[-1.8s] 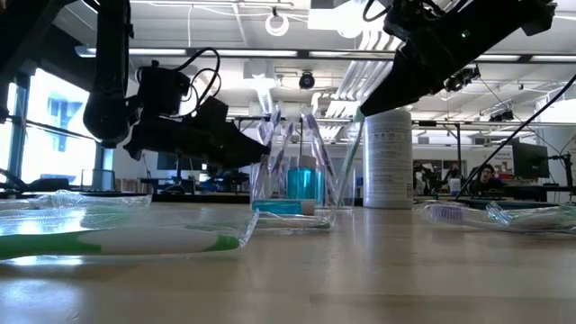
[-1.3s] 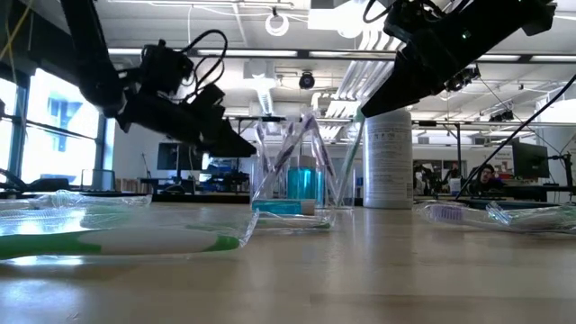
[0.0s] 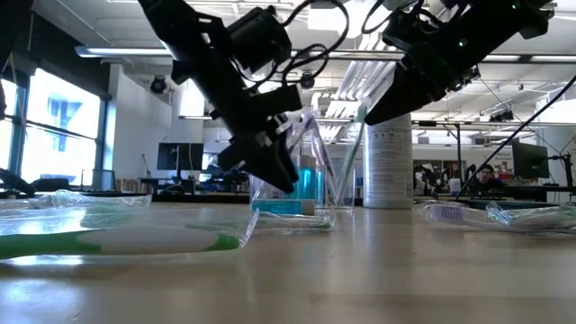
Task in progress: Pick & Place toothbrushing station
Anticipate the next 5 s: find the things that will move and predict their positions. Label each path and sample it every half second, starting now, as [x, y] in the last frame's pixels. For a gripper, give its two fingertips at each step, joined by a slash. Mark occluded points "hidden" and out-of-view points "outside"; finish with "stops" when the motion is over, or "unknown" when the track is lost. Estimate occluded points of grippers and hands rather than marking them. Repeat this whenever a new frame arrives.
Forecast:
small blue mouthwash bottle: [283, 207] [283, 207] [275, 206] [280, 189] [327, 197] [359, 207] [360, 207] [360, 207] [360, 207] [360, 207] [353, 204]
robot's left gripper: [296, 180]/[293, 190] [290, 190]/[286, 199] [286, 213]/[283, 223] [284, 210]/[282, 214] [330, 130]/[330, 130] [320, 145]/[320, 145] [277, 90]/[277, 90] [214, 98]/[214, 98] [210, 100]/[210, 100] stops
robot's right gripper: [365, 122]/[368, 123] [363, 120]/[367, 121] [364, 121]/[367, 122] [364, 121]/[367, 122] [365, 122]/[368, 122] [376, 132]/[375, 133] [422, 183]/[416, 173] [410, 213]/[410, 205] [390, 219]/[390, 214] [379, 228]/[378, 222] [381, 230]/[381, 228]

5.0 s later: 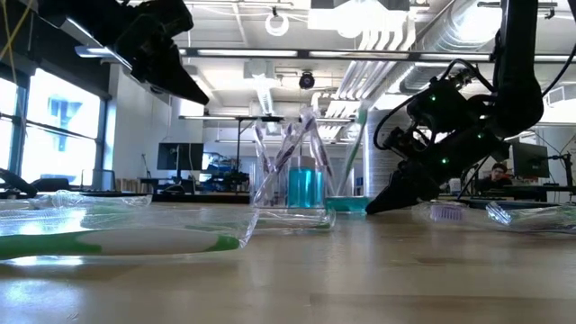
small blue mouthwash bottle: [353, 204] [348, 177] [343, 150] [339, 135] [336, 140] [333, 145] [329, 148] [331, 149] [329, 157] [325, 158] [324, 168]
robot's left gripper: [209, 100]/[209, 100] [206, 104]/[206, 104] [195, 115]/[195, 115] [179, 117]/[179, 117] [174, 116]/[174, 116] [175, 116]/[175, 116] [175, 116]/[175, 116] [175, 116]/[175, 116] [174, 117]/[174, 117] [173, 118]/[173, 118] [169, 126]/[169, 126]
robot's right gripper: [381, 230]/[381, 228] [390, 212]/[390, 212] [364, 128]/[366, 128] [349, 137]/[350, 134] [351, 138]/[350, 133] [352, 140]/[351, 135] [349, 143]/[348, 139] [350, 145]/[349, 141] [350, 152]/[348, 147] [341, 151]/[340, 141] [330, 142]/[329, 130]

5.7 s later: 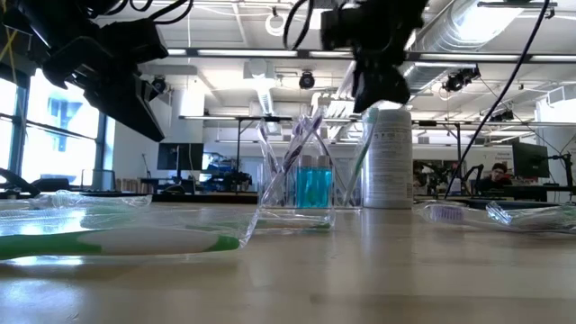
wrapped purple toothbrush: [500, 219] [500, 219] [500, 219] [500, 219] [485, 204] [437, 160] [390, 115] [335, 82] [328, 110] [331, 140] [333, 154]
wrapped green toothbrush: [536, 215] [536, 215] [536, 215] [536, 215] [520, 208] [469, 187] [418, 166] [406, 207] stops
robot's left gripper: [163, 137]/[163, 137] [163, 137]/[163, 137] [164, 136]/[163, 136] [175, 126]/[174, 126] [174, 126]/[174, 126] [175, 126]/[175, 126] [171, 128]/[171, 128] [153, 156]/[153, 156] [150, 157]/[150, 157] [155, 153]/[155, 153] [156, 152]/[156, 152]
robot's right gripper: [358, 110]/[357, 95] [449, 92]/[443, 98] [534, 153]/[518, 152] [478, 200]/[474, 198] [455, 227]/[451, 224] [428, 219]/[427, 219] [342, 110]/[342, 110] [299, 43]/[300, 43] [304, 77]/[305, 77] [315, 102]/[316, 102] [318, 118]/[320, 119]

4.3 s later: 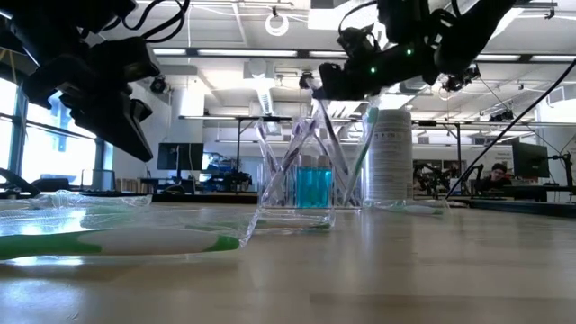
wrapped purple toothbrush: [330, 131] [333, 153] [334, 156] [339, 160] stops
robot's left gripper: [151, 157]/[151, 157] [157, 151]/[157, 151] [156, 152]/[156, 152] [157, 151]/[157, 151] [150, 119]/[150, 119] [144, 126]/[144, 126] [121, 138]/[124, 142] [93, 154]/[100, 158] [76, 169]/[82, 174] [72, 177]/[71, 181] [131, 166]/[129, 162]
robot's right gripper: [315, 92]/[315, 92] [318, 119]/[321, 119] [316, 107]/[320, 107] [323, 90]/[337, 88] [326, 49]/[338, 52] [338, 77]/[348, 79] [339, 79]/[348, 81] [342, 84]/[350, 86] [344, 88]/[352, 90] stops

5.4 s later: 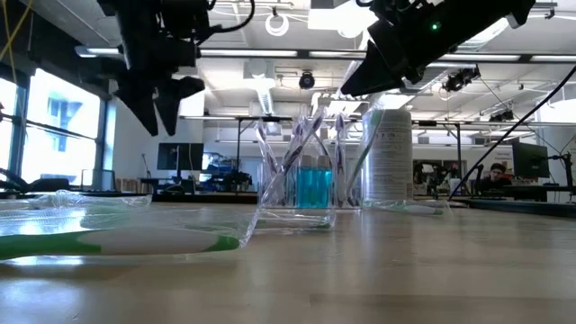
wrapped green toothbrush: [95, 202] [95, 202] [95, 202] [95, 202] [94, 202] [92, 202] [86, 202] [84, 202] [123, 202] [163, 203] [163, 203]
robot's left gripper: [172, 134]/[158, 134] [205, 121]/[192, 127] [117, 143]/[99, 139] [103, 171]/[84, 167] [106, 194]/[88, 191] [85, 222]/[65, 217] [89, 224]/[67, 222] [89, 222]/[69, 222] [94, 222]/[76, 223] [169, 225]/[168, 225] [177, 213]/[177, 213]

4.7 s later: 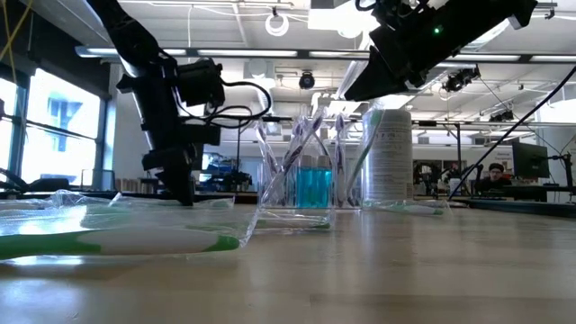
wrapped green toothbrush: [173, 203] [156, 203] [161, 192] [207, 97] [227, 57] [252, 82] [276, 108] [276, 151] [275, 151] [284, 153] [284, 153]
robot's left gripper: [172, 224]/[172, 225] [174, 205]/[174, 205] [179, 194]/[179, 194] [223, 91]/[223, 91] [221, 32]/[221, 32] [254, 65]/[254, 65] [278, 89]/[278, 89] [281, 133]/[281, 133] [278, 138]/[278, 138] [277, 132]/[279, 127] [244, 122]/[238, 112]
robot's right gripper: [346, 97]/[354, 99] [346, 98]/[355, 99] [346, 98]/[354, 99] [350, 103]/[358, 104] [348, 100]/[356, 102] [345, 98]/[353, 99] [350, 114]/[358, 115] [351, 115]/[358, 115] [350, 115]/[356, 116] stops

